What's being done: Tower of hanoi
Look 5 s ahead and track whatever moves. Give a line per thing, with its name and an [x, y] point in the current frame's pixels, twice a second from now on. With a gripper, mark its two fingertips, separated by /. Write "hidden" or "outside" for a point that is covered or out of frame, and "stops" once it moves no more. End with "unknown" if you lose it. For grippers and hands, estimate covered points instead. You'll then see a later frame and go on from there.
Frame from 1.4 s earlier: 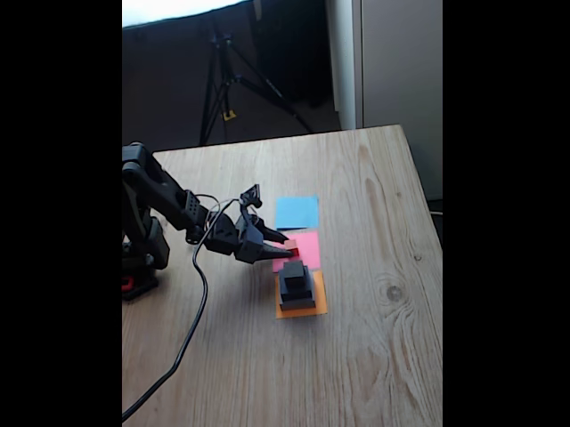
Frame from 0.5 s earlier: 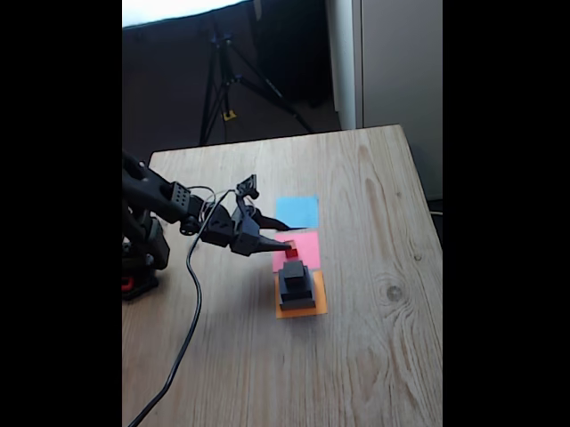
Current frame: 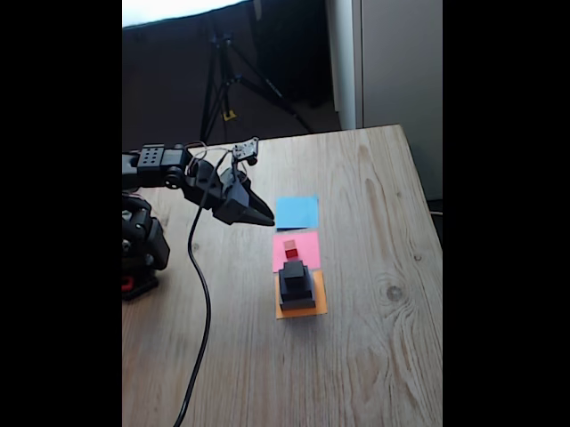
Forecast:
black robot gripper: [275, 224]/[274, 218] [262, 236]/[267, 221] [249, 248]/[259, 224] [250, 262]/[263, 230] [273, 277]/[284, 242] [289, 286]/[298, 249] [293, 286]/[300, 250] [294, 286]/[300, 253] [295, 285]/[301, 257] [295, 285]/[300, 262] [297, 280]/[300, 259]

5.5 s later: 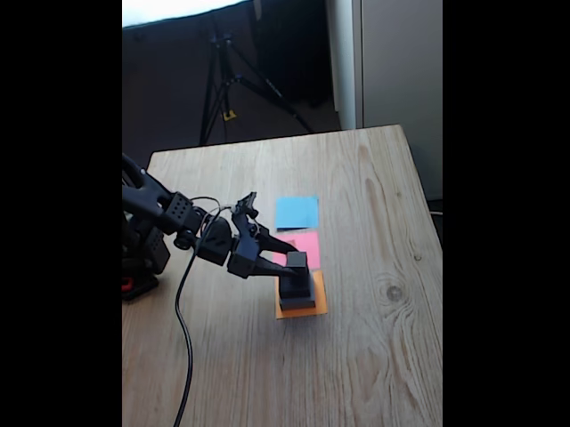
small black cube: [297, 263] [302, 240] [249, 184] [219, 160] [236, 178] [265, 199] [285, 210] [294, 209] stops
black robot gripper: [299, 274]/[301, 254] [304, 252]/[306, 230] [256, 196]/[252, 177] [226, 171]/[220, 153] [243, 187]/[236, 172] [272, 207]/[265, 193] [291, 217]/[284, 204] [299, 215]/[290, 202] [299, 215]/[286, 197] [285, 205]/[277, 194] [246, 180]/[243, 172]

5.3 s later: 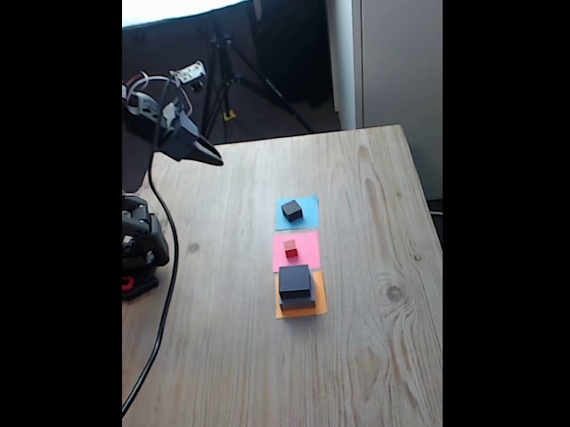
black robot gripper: [224, 165]/[222, 159] [240, 188]/[239, 176] [257, 211]/[256, 192] [273, 232]/[272, 207] [286, 246]/[282, 217] [287, 255]/[284, 226] [291, 259]/[287, 229] [295, 259]/[291, 232] [297, 258]/[295, 235] [297, 256]/[294, 240] [292, 257]/[289, 242]

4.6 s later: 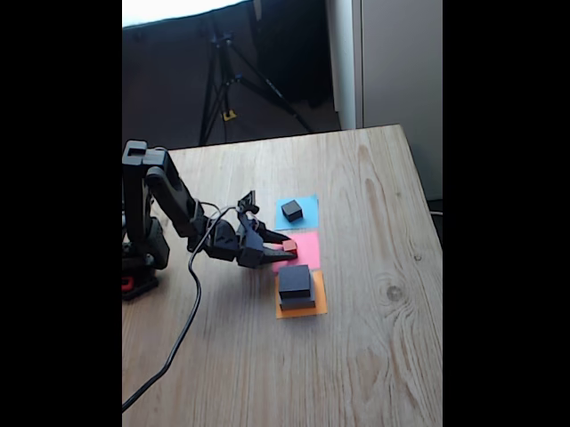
small red cube: [290, 248] [285, 250] [286, 223] [239, 166] [238, 161] [261, 178] [283, 195] [291, 197] [291, 199] stops
black robot gripper: [297, 256]/[293, 241] [291, 258]/[288, 242] [290, 233]/[288, 218] [243, 178]/[240, 163] [243, 172]/[238, 158] [267, 187]/[260, 174] [290, 202]/[282, 189] [298, 203]/[290, 191] [298, 204]/[290, 193] stops

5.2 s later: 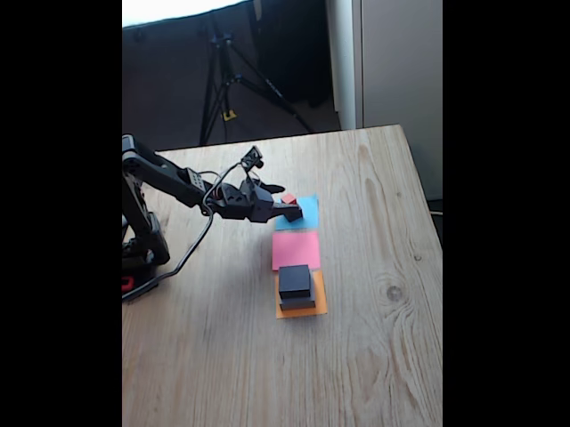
black robot gripper: [299, 208]/[285, 189] [287, 173]/[276, 155] [229, 144]/[225, 136] [193, 176]/[196, 166] [223, 205]/[222, 175] [259, 233]/[254, 183] [264, 255]/[264, 199] [273, 278]/[275, 217] [280, 287]/[280, 227] [287, 296]/[286, 236] [294, 299]/[291, 241]

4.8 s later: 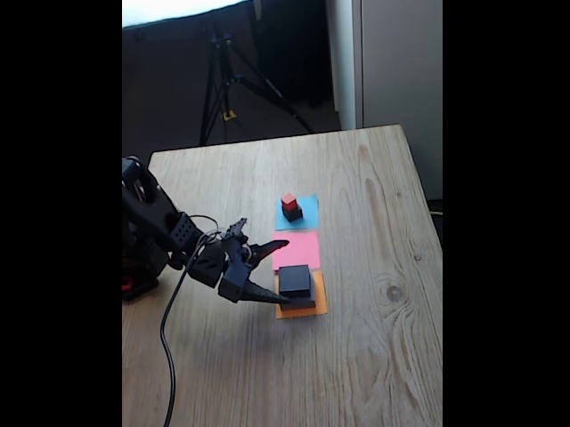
wide black block: [295, 281] [295, 281] [295, 281] [295, 281] [295, 281] [295, 280] [296, 279] [296, 276] [300, 262] [305, 223] [284, 174]
black robot gripper: [291, 302]/[289, 242] [297, 296]/[293, 239] [297, 298]/[295, 242] [296, 299]/[298, 250] [293, 300]/[299, 260] [292, 296]/[299, 259] [291, 294]/[297, 262] [290, 291]/[297, 261] [298, 277]/[300, 246] [305, 239]/[302, 208] [283, 190]/[278, 161]

